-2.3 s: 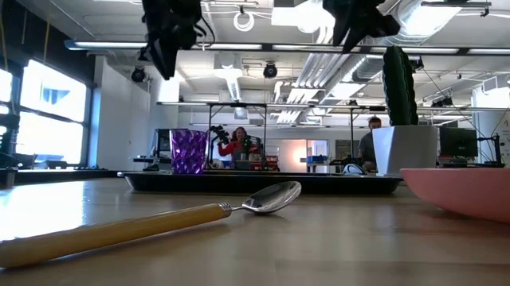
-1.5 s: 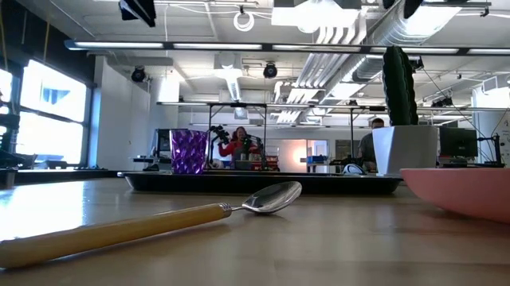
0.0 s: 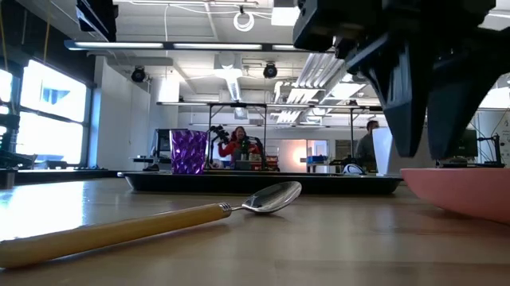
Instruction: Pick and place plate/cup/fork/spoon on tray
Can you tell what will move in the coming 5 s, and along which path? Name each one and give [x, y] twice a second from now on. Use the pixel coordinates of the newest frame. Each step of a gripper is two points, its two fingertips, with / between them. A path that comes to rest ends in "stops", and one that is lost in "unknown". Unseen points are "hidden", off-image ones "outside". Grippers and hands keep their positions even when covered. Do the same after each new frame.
pink plate: [478, 193] [478, 192] [476, 185] [466, 157] [426, 99] [319, 54] [268, 67] [269, 133] [249, 150] [250, 155] [247, 157]
robot's right gripper: [413, 154]/[439, 157] [424, 195]/[452, 195] [455, 194]/[458, 194] [426, 154]/[426, 154] [329, 39]/[329, 39] outside [263, 45]/[263, 45] [277, 123]/[277, 123] [269, 145]/[269, 145] [265, 151]/[265, 151] [267, 151]/[266, 152]

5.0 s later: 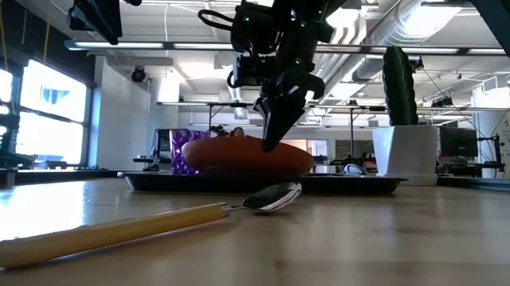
pink plate: [247, 157] [248, 172] stops
spoon with wooden handle: [151, 224] [151, 224] [151, 224] [151, 224] [151, 224] [151, 224] [151, 224] [151, 224] [161, 225] [211, 232] [256, 237]
robot's right gripper: [267, 151]/[266, 152] [267, 151]/[265, 151] [253, 109]/[255, 113] [242, 72]/[256, 82] [238, 47]/[266, 57] [214, 64]/[246, 76] [221, 123]/[258, 134] [206, 178]/[247, 191] [200, 207]/[240, 221] [254, 227]/[299, 235] [290, 234]/[295, 235]

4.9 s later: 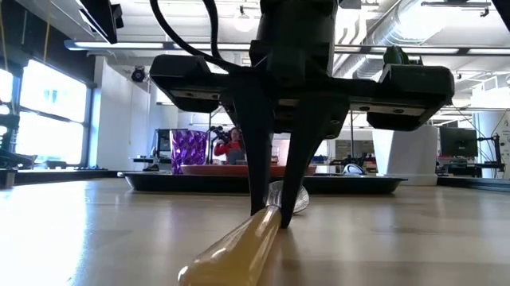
spoon with wooden handle: [251, 237] [277, 236] [258, 173] [272, 114] [277, 96] [279, 94] [288, 91] [307, 115] [326, 140] [340, 161] [338, 170]
robot's right gripper: [289, 234]/[296, 235] [276, 212]/[279, 212] [258, 161]/[261, 162] [262, 94]/[264, 95] [269, 95]/[270, 95] [273, 96]/[274, 96] [282, 84]/[283, 84] [303, 103]/[303, 103] [328, 131]/[328, 131] [334, 164]/[335, 164] [329, 168]/[331, 169]

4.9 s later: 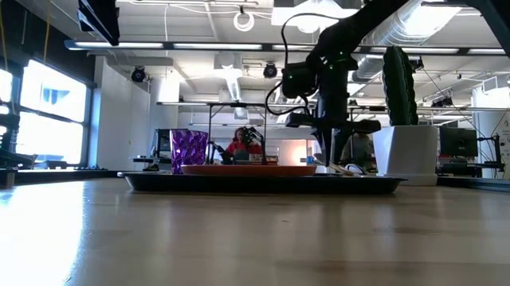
spoon with wooden handle: [338, 168] [339, 178] [339, 181] hidden hidden hidden hidden hidden hidden hidden hidden
robot's left gripper: [118, 45]/[118, 40] [118, 46]/[118, 40] [118, 46]/[118, 40] [118, 46]/[118, 40] [118, 46]/[118, 40] [117, 38]/[117, 32] [127, 18]/[126, 11] [135, 35]/[129, 27] [124, 49]/[117, 42] [124, 60]/[118, 53] [125, 61]/[120, 53]
robot's right gripper: [329, 167]/[331, 167] [330, 178]/[332, 178] [330, 179]/[332, 179] [330, 181]/[334, 181] [329, 180]/[335, 181] [322, 145]/[329, 146] [286, 59]/[291, 64] [273, 24]/[278, 31] [272, 0]/[276, 8] outside outside

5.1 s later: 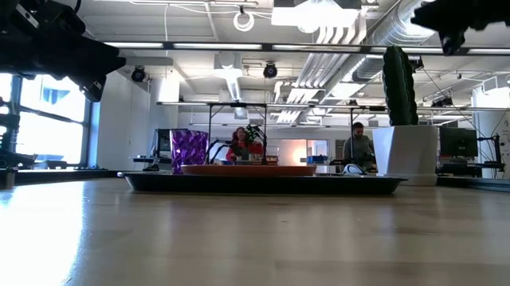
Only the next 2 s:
robot's right gripper: [413, 10]/[410, 16] [400, 69]/[397, 74] [395, 80]/[394, 86] stops

